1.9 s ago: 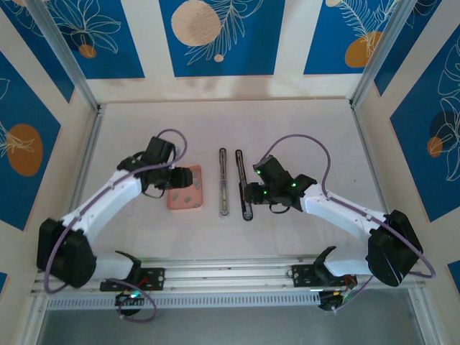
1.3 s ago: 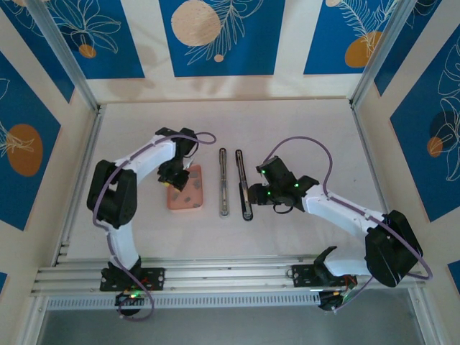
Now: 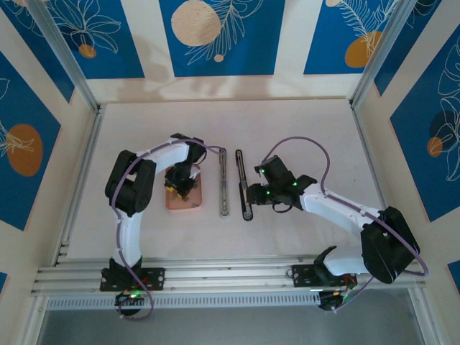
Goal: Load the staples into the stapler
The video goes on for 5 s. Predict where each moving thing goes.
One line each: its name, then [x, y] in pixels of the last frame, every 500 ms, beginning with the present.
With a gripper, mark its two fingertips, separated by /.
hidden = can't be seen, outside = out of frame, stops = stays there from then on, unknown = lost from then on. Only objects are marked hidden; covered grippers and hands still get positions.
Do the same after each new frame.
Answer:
staple strip: [175, 196] [175, 196] [175, 196] [178, 190] hidden hidden hidden [221, 234] stops
robot's left gripper: [173, 193]/[180, 197] [175, 195]/[180, 198] [176, 196]/[179, 198] [180, 189]/[183, 191] [197, 194]/[200, 195] [214, 224]/[217, 225] [218, 230]/[222, 230] [218, 232]/[225, 233] [213, 218]/[226, 220] [177, 208]/[192, 206] [167, 208]/[182, 207]
robot's right gripper: [249, 196]/[257, 195] [250, 196]/[257, 195] [250, 196]/[257, 195] [250, 193]/[257, 193] [253, 195]/[260, 195] [260, 201]/[267, 202] [265, 206]/[272, 207] [264, 207]/[271, 208] [260, 211]/[267, 211] [244, 220]/[252, 220] [233, 222]/[242, 222]

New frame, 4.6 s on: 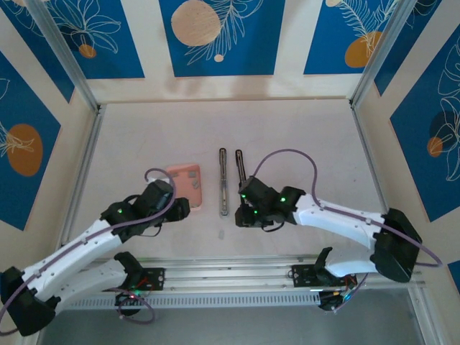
staple strip: [221, 234] [221, 234] [221, 234] [221, 234] [221, 234] [221, 234] [222, 233] hidden [224, 203] [224, 206] [225, 208]
robot's right gripper: [240, 220]/[248, 220] [233, 223]/[243, 224] [223, 225]/[233, 225] [219, 231]/[228, 231] [218, 233]/[225, 232] [219, 232]/[225, 232] [221, 232]/[224, 232] [223, 204]/[226, 204] [224, 196]/[227, 196] stops

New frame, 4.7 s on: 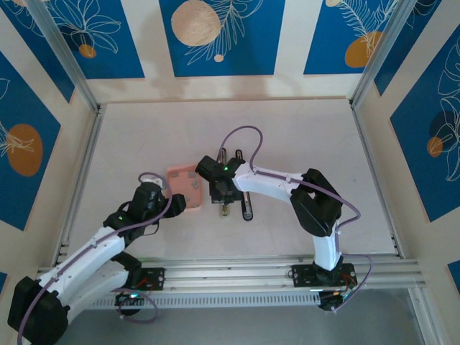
robot's right gripper: [223, 198]/[225, 198] [223, 199]/[226, 199] [224, 202]/[226, 202] [224, 201]/[227, 201] [226, 203]/[228, 203] [226, 206]/[228, 205] [228, 207]/[230, 207] [227, 206]/[229, 206] [226, 207]/[231, 207] [226, 194]/[235, 193] [223, 178]/[236, 178]

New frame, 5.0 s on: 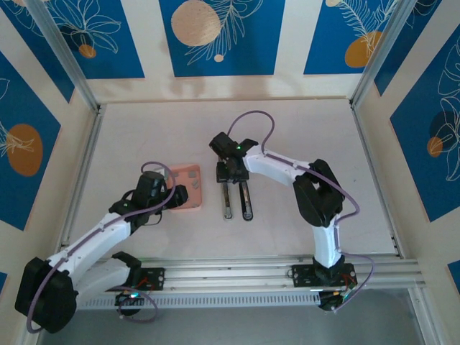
staple strip: [227, 211] [227, 211] [229, 210] [239, 223] [252, 230] hidden hidden hidden hidden hidden [249, 230]
grey stapler: [225, 185] [225, 185] [224, 185] [229, 198] [238, 203] [238, 212] [239, 221] [236, 223] [234, 224] [231, 225] [226, 227]
robot's left gripper: [169, 195]/[184, 191] [168, 190]/[183, 186] [168, 190]/[183, 185] [168, 188]/[183, 184] [181, 179]/[195, 181] [197, 177]/[206, 190] [205, 197]/[206, 214] [207, 205]/[206, 217] [207, 210]/[207, 221] [206, 213]/[206, 220] [199, 216]/[200, 223]
robot's right gripper: [223, 178]/[235, 178] [218, 176]/[229, 175] [218, 178]/[225, 177] [223, 189]/[228, 187] [229, 197]/[234, 194] [228, 209]/[231, 205] [227, 222]/[228, 216] [224, 225]/[224, 219] [223, 226]/[224, 220] [222, 228]/[223, 220] [224, 216]/[230, 206]

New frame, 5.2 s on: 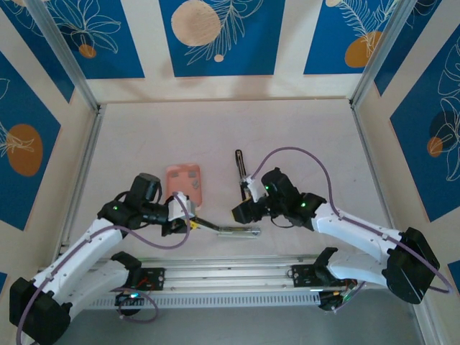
staple strip: [249, 230] [246, 229] [243, 228] [241, 228] [238, 230] [236, 231] hidden hidden hidden hidden hidden
robot's left gripper: [197, 217]/[197, 224] [193, 217]/[193, 224] [192, 217]/[192, 224] [192, 217]/[192, 224] [191, 218]/[191, 225] [215, 215]/[216, 221] [238, 220]/[238, 226] [241, 218]/[242, 224] [245, 222]/[245, 228] stops
robot's right gripper: [231, 213]/[239, 207] [250, 217]/[258, 218] [251, 223]/[257, 226] [247, 226]/[252, 228] [245, 228]/[248, 230] [241, 230]/[244, 231] [239, 230]/[242, 231] [250, 224]/[256, 227] [259, 221]/[264, 225] stops

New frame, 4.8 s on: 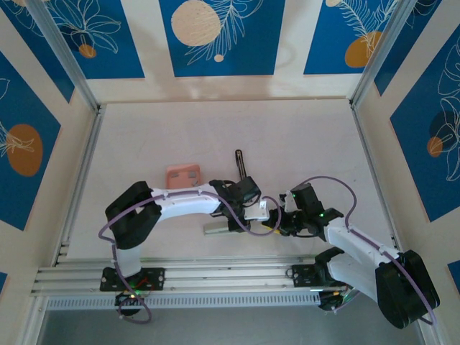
grey stapler: [226, 228] [227, 218] [224, 200] [221, 190] stops
black stapler: [244, 185] [244, 185] [244, 185] [244, 185] [244, 185] [244, 185] [244, 185] [245, 185] [248, 187] [256, 194] [258, 198]
robot's left gripper: [245, 222]/[246, 228] [244, 208]/[247, 214] [218, 174]/[224, 175] [217, 171]/[223, 171] [214, 171]/[224, 171] [212, 156]/[224, 155] [201, 157]/[214, 156] [196, 156]/[208, 154] [195, 155]/[207, 153] [203, 151]/[214, 152] [218, 156]/[224, 165]
robot's right gripper: [261, 223]/[267, 226] [261, 218]/[267, 222] [262, 215]/[268, 218] [263, 212]/[269, 215] [263, 211]/[269, 214] [251, 197]/[261, 199] [239, 178]/[250, 177] [237, 170]/[247, 169] [239, 168]/[244, 167] [246, 175]/[250, 174] [240, 184]/[243, 181]

